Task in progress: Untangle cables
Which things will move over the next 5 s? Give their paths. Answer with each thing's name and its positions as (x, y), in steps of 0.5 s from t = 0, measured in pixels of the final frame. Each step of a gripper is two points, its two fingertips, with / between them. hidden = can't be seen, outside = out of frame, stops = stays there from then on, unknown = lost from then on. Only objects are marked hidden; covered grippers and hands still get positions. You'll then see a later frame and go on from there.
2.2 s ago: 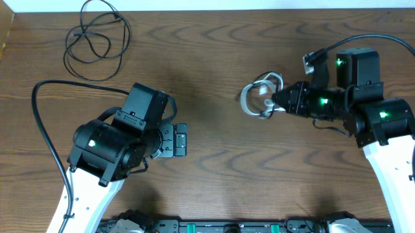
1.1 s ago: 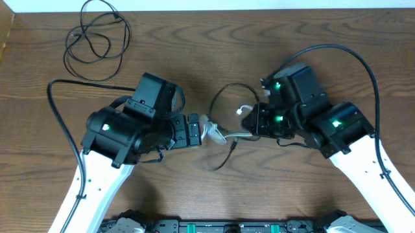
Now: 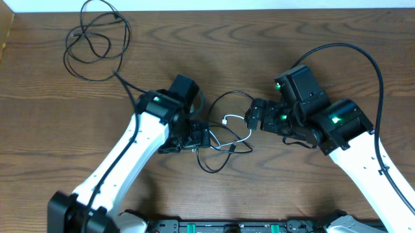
white cable: (213, 135) (213, 135) (213, 135) (213, 135) (213, 136) (214, 137) (215, 138) (214, 140) (202, 146) (197, 136) (231, 131)
short black cable: (226, 133) (226, 133) (226, 133) (226, 133) (226, 133) (226, 132) (227, 131) (223, 132) (200, 139) (205, 126) (216, 129)
robot's left gripper: (175, 147)/(205, 144) (190, 151)/(200, 150) (191, 148)/(202, 148) (192, 150)/(203, 150) (198, 153)/(199, 153) (217, 130)/(219, 130) (222, 124)/(223, 124) (212, 130)/(213, 131) (186, 120)/(187, 120) (203, 106)/(204, 106) (219, 113)/(220, 113)
robot's right gripper: (247, 116)/(280, 124) (248, 117)/(281, 125) (248, 117)/(281, 126) (248, 119)/(282, 127) (249, 119)/(282, 128) (241, 120)/(274, 127) (235, 120)/(262, 124) (283, 128)/(304, 133) (251, 128)/(271, 129) (231, 127)/(248, 121) (245, 114)/(263, 113)

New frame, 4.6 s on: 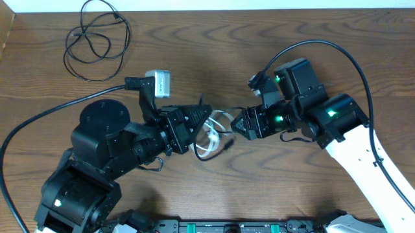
white cable: (209, 135) (238, 130) (268, 126) (255, 121) (212, 140) (201, 148) (201, 148) (213, 142) (230, 133) (264, 113) (308, 117)
short black cable: (214, 127) (217, 129) (220, 131) (212, 129) (199, 136) (195, 139) (193, 138) (196, 136) (199, 132) (199, 125) (189, 134)
robot's left gripper: (208, 107)/(209, 107) (221, 117)/(222, 117) (206, 130)/(206, 130) (119, 137)/(120, 136) (119, 129)/(120, 128) (165, 110)/(166, 110) (148, 122)/(149, 122) (146, 124)/(147, 123) (145, 126)/(146, 126) (145, 128)/(147, 127) (119, 136)/(121, 135)
robot's right gripper: (232, 125)/(250, 119) (251, 111)/(270, 111) (289, 112)/(308, 117) (300, 105)/(317, 113) (292, 105)/(308, 112) (257, 112)/(275, 114) (212, 127)/(226, 125) (200, 150)/(209, 149) (206, 143)/(206, 143) (274, 80)/(274, 80) (364, 94)/(364, 94)

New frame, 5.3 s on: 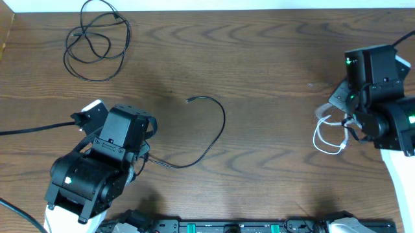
white cable: (331, 127) (328, 137) (342, 153) stops
robot's left gripper: (119, 137)/(122, 136) (118, 137)/(131, 130) (137, 137)/(158, 132) (149, 150)/(178, 150) (143, 151)/(167, 136) (139, 169)/(158, 143) (140, 167)/(152, 144) (145, 165)/(156, 144) (149, 162)/(157, 146) (149, 166)/(156, 152) (149, 163)/(156, 151)
robot's right gripper: (353, 94)/(353, 94) (328, 90)/(344, 99) (306, 86)/(340, 105) (301, 86)/(334, 105) stops

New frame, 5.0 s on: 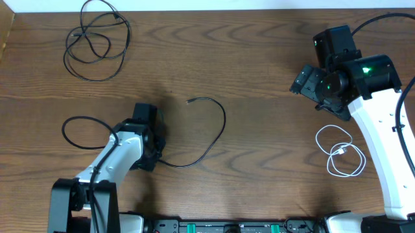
robot's left gripper: (149, 164)/(156, 151) (152, 154)/(152, 153) (147, 102)/(148, 102) (129, 106)/(140, 99) (132, 131)/(155, 116) (125, 149)/(145, 128) (137, 145)/(148, 130) (140, 143)/(147, 134) (141, 149)/(148, 139) (143, 145)/(147, 139) (143, 143)/(147, 138)

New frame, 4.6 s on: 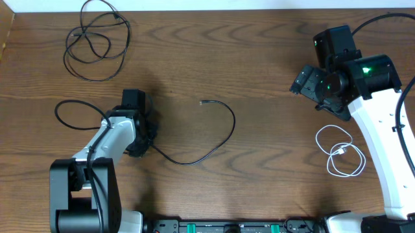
short black cable: (179, 140) (179, 140) (176, 135) (172, 126) (164, 117) (141, 109) (180, 74) (150, 81) (120, 87) (148, 77) (155, 113)
robot's left gripper: (143, 145)/(147, 139) (143, 143)/(147, 138) (144, 142)/(145, 141) (143, 135)/(144, 134) (117, 81)/(118, 80) (118, 50)/(119, 49) (142, 17)/(143, 17) (76, 47)/(76, 46) (73, 29)/(73, 28) (137, 21)/(137, 20) (135, 61)/(135, 61)

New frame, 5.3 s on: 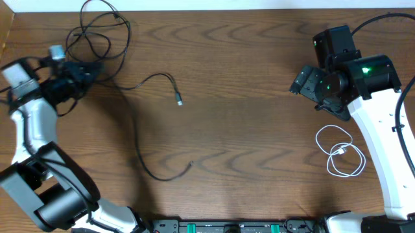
short black cable: (143, 120) (106, 115) (69, 110) (64, 110) (64, 109) (64, 109) (64, 109) (63, 103) (62, 91) (71, 95) (77, 97)
robot's left gripper: (99, 65)/(99, 65) (38, 66)/(38, 65) outside (21, 95)/(30, 69) (63, 123)/(76, 98) (71, 136)/(86, 116) (74, 132)/(83, 120) (79, 121)/(80, 120) (66, 92)/(67, 90) (81, 96)/(82, 93) (86, 100)/(92, 81)

